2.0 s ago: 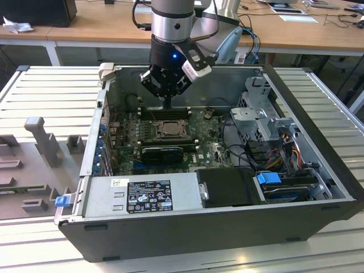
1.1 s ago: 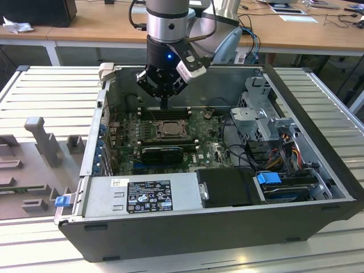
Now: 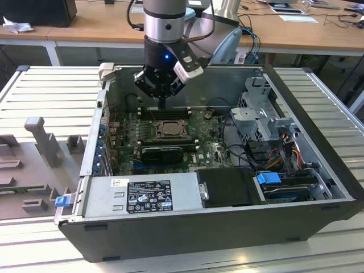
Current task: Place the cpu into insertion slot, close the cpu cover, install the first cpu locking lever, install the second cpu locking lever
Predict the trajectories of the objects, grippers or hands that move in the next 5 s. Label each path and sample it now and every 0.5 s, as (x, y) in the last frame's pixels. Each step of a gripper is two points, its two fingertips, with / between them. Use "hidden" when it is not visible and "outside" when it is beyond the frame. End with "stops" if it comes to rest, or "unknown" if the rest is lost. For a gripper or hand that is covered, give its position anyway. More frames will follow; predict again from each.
gripper: (162, 109)/(161, 109) (158, 109)/(158, 109) (156, 109)/(155, 109) (149, 112)/(149, 112) (144, 113)/(144, 113) (142, 112)/(141, 112) (142, 109)/(141, 109) (144, 108)/(144, 108) (145, 109)/(145, 109) (149, 109)/(148, 109) (156, 109)/(155, 109)

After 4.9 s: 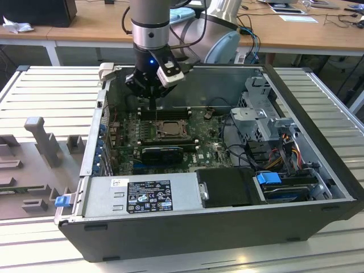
first metal CPU locking lever: (156, 115) (168, 115) (168, 115) (168, 115) (169, 116) (169, 116) (169, 117) (169, 117) (169, 118) stops
gripper: (154, 109)/(153, 109) (162, 109)/(161, 109) (163, 110)/(163, 110) (169, 112)/(169, 112) (171, 113)/(171, 113) (172, 114)/(172, 114) (172, 114)/(172, 114) (174, 115)/(174, 115) (175, 116)/(175, 116) stops

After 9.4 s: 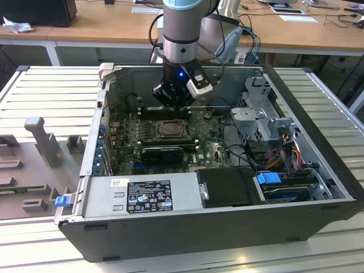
gripper: (176, 118)/(176, 118) (177, 118)/(176, 118) (177, 120)/(177, 120) (177, 118)/(177, 118) (177, 117)/(177, 117) (178, 120)/(178, 120) (179, 128)/(178, 128) (179, 130)/(178, 130) (173, 132)/(173, 132) (168, 134)/(168, 134) (165, 136)/(165, 136)

